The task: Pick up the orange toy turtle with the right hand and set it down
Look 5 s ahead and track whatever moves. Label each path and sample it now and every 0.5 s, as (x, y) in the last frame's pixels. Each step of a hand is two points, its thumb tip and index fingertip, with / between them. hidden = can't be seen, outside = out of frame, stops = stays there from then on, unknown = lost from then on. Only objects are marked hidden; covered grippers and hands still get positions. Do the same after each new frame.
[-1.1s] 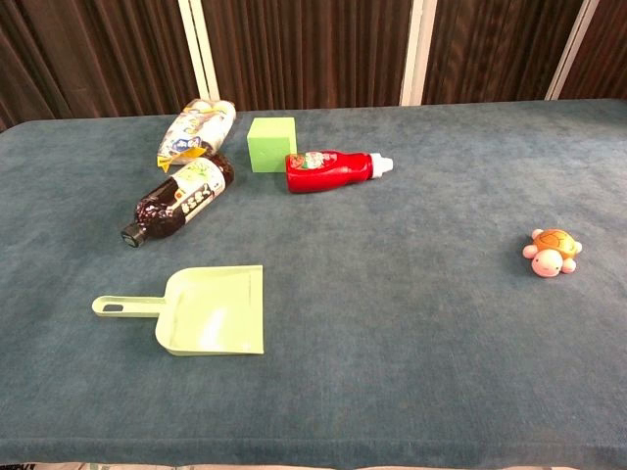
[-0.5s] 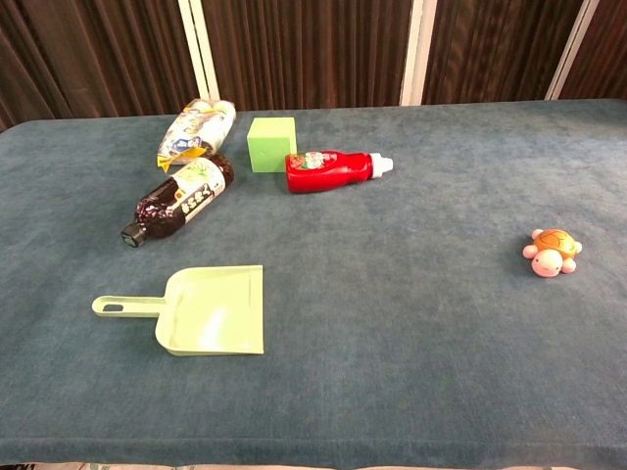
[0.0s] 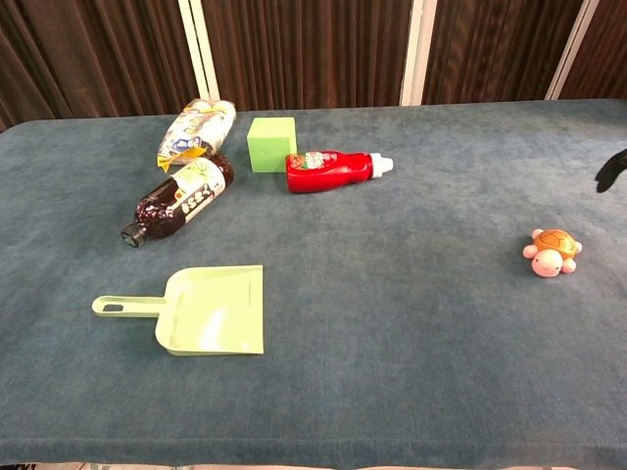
orange toy turtle: (553, 252) (553, 252) (557, 253) (570, 247) (579, 236) (581, 248) (581, 250) (579, 246) (575, 232) (577, 228) (562, 233)
right robot hand: (625, 243)/(600, 191) (585, 270)/(552, 224) (567, 272)/(549, 237) (566, 258)/(570, 237) (571, 247)/(580, 226) (583, 253)/(551, 207) (601, 268)/(558, 210) (611, 270)/(572, 220) (592, 238)/(580, 215) (593, 235)/(582, 211) (610, 229)/(578, 189)

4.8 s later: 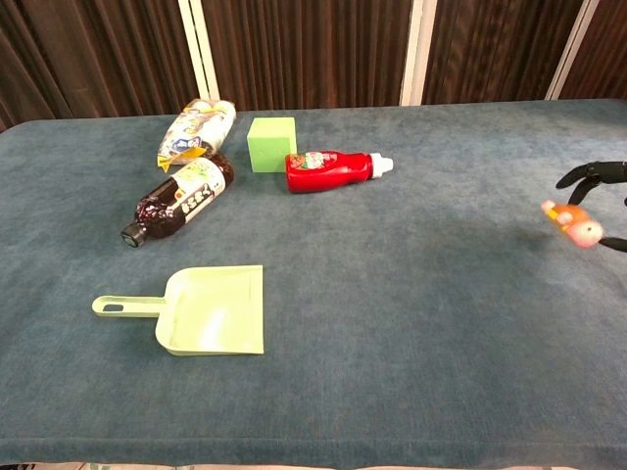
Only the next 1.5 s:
orange toy turtle: (572, 223) (548, 249) stops
right robot hand: (599, 241)/(570, 205) (625, 211)/(589, 166) outside outside

